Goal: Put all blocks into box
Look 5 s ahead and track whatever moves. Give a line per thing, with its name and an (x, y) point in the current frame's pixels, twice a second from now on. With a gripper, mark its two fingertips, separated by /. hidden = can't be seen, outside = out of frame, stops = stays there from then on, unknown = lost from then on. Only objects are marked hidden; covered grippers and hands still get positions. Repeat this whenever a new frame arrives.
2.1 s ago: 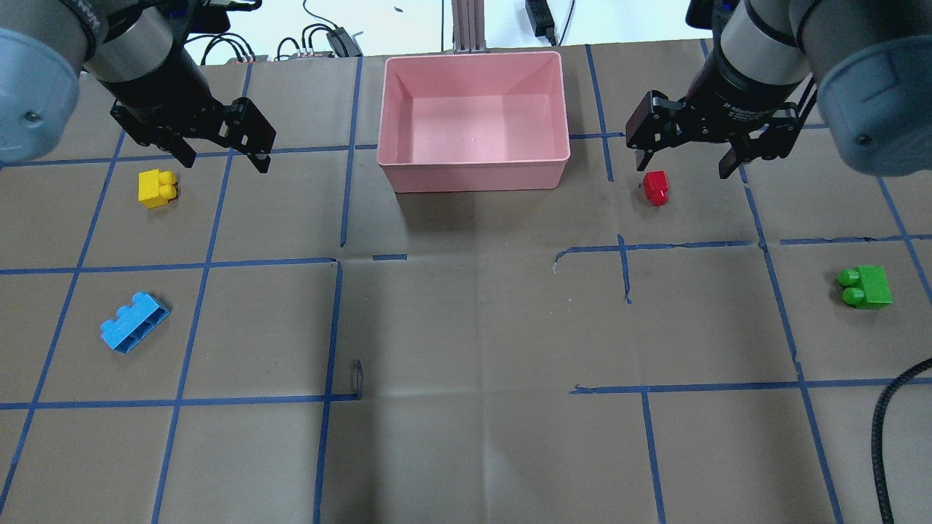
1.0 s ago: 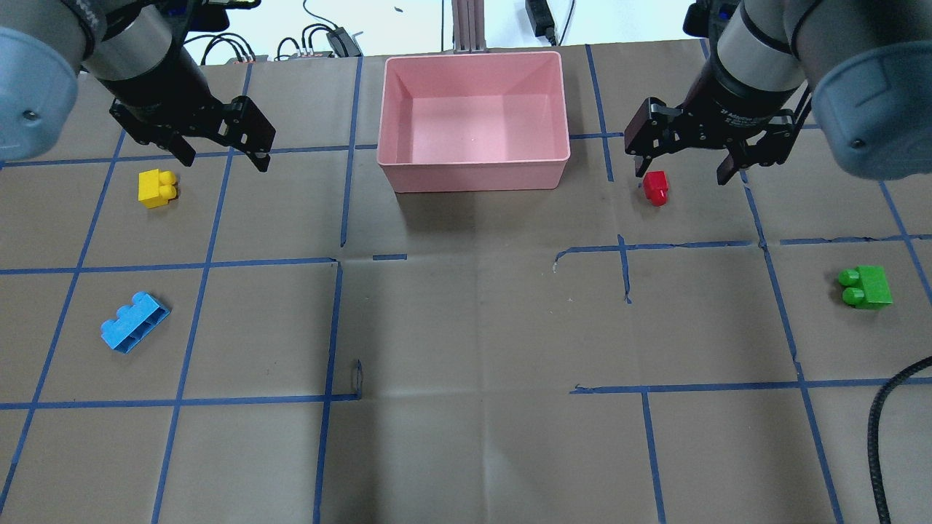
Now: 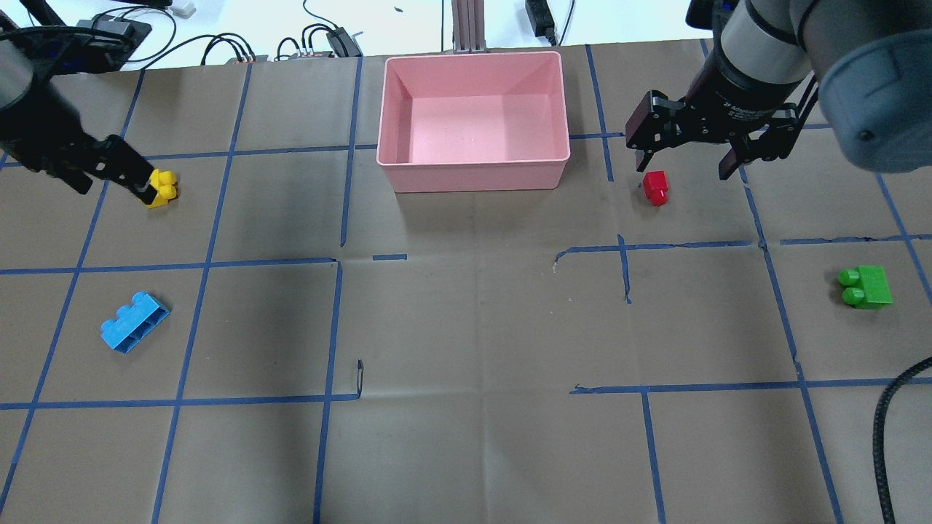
blue block: (134, 322) (134, 322) (134, 322) (134, 322) (134, 322) (134, 322) (134, 322) (134, 322) (135, 320) (132, 314) (109, 277)
robot's left gripper: (97, 188)/(158, 196) (47, 227)/(90, 251) (51, 257)/(85, 289) (67, 267)/(97, 302) (99, 283)/(128, 315) (121, 293)/(150, 324) (125, 301)/(153, 330) (129, 306)/(150, 328) (133, 303)/(153, 323) (127, 296)/(147, 316) (92, 254)/(115, 271)
robot's right gripper: (641, 166)/(716, 174) (641, 171)/(715, 179) (700, 166)/(773, 169) (840, 186)/(908, 184) (859, 225)/(920, 220) (850, 258)/(907, 253) (841, 269)/(896, 264) (835, 275)/(888, 271) (833, 279)/(886, 275) (839, 284)/(891, 281) (846, 290)/(881, 288)

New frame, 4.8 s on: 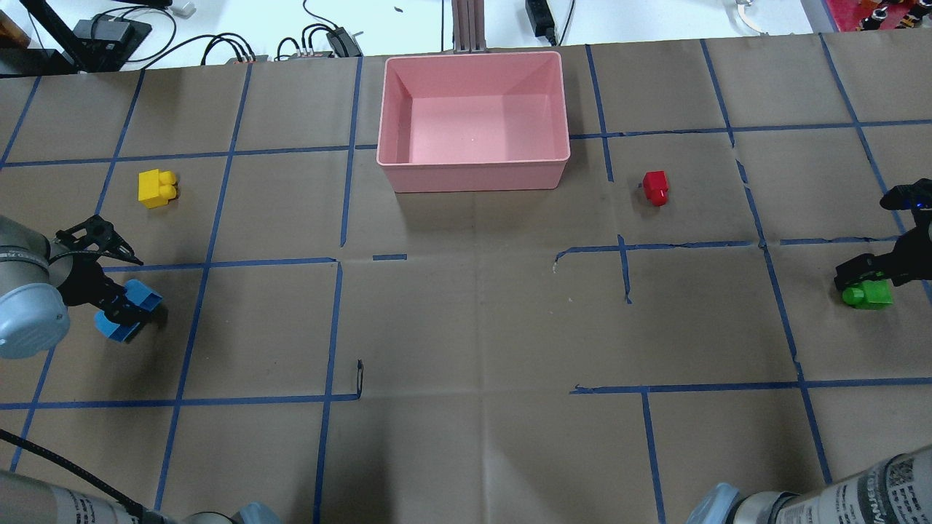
blue block: (128, 310) (83, 233) (195, 112) (301, 64) (394, 97) (412, 116) (411, 140) stops
green block: (866, 290) (875, 292) (875, 182) (769, 93) (620, 69) (550, 72) (515, 117) (505, 134) stops
robot's left gripper: (111, 280)/(132, 299) (83, 197)/(108, 212) (182, 104)/(214, 110) (312, 57)/(345, 56) (386, 97)/(418, 95) (389, 98)/(432, 92) (369, 73)/(420, 64) (277, 49)/(330, 44) (141, 63)/(195, 57) (68, 98)/(121, 86) (101, 138)/(149, 123)
robot's right gripper: (845, 287)/(883, 285) (857, 279)/(893, 277) (850, 185)/(888, 178) (720, 86)/(749, 75) (597, 72)/(619, 62) (522, 76)/(544, 69) (497, 81)/(524, 74) (500, 78)/(535, 69) (580, 79)/(621, 74) (650, 134)/(701, 129) (652, 172)/(704, 170)

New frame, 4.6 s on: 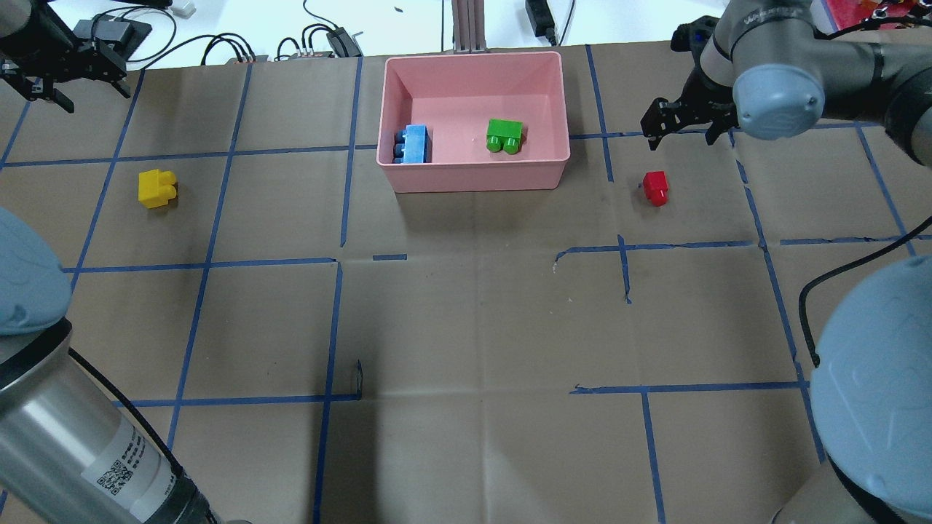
red block: (655, 188) (655, 188) (655, 188) (655, 188) (657, 188) (665, 177) (665, 127) (591, 76) (516, 61) (512, 61) (506, 97)
yellow block: (157, 188) (157, 188) (157, 188) (157, 188) (156, 188) (151, 186) (136, 167) (106, 115) (126, 64) (197, 49) (298, 55)
robot's left gripper: (71, 106)/(124, 92) (110, 151)/(157, 135) (131, 180)/(176, 165) (140, 194)/(183, 179) (143, 197)/(182, 184) (144, 194)/(173, 185) (128, 175)/(158, 167) (95, 127)/(130, 120) (117, 70)/(156, 67) (217, 56)/(254, 54) (328, 71)/(364, 66)
robot's right gripper: (653, 145)/(705, 141) (650, 177)/(701, 175) (632, 181)/(681, 180) (629, 182)/(677, 181) (636, 186)/(672, 185) (651, 183)/(669, 182) (663, 124)/(683, 123) (584, 69)/(603, 71) (499, 56)/(517, 58) (478, 54)/(522, 58) (479, 56)/(526, 60)

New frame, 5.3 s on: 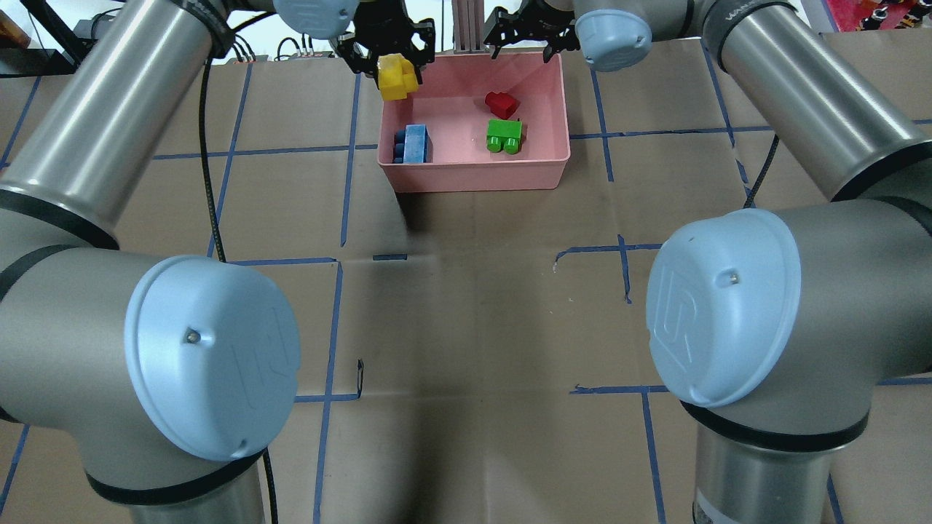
yellow block: (398, 76) (429, 90) (435, 110) (438, 125) stops
robot's left gripper: (380, 84)/(415, 79) (412, 96)/(446, 91) (400, 82)/(451, 74) (298, 63)/(353, 57) (219, 101)/(283, 97) (204, 159)/(275, 155) (210, 177)/(282, 172) (224, 178)/(297, 174) (221, 174)/(293, 174) (212, 176)/(283, 175) (210, 178)/(282, 176)
robot's right gripper: (497, 55)/(545, 59) (583, 53)/(635, 53) (646, 71)/(709, 65) (622, 155)/(692, 141) (589, 211)/(658, 196) (610, 216)/(680, 203) (616, 214)/(686, 201) stops

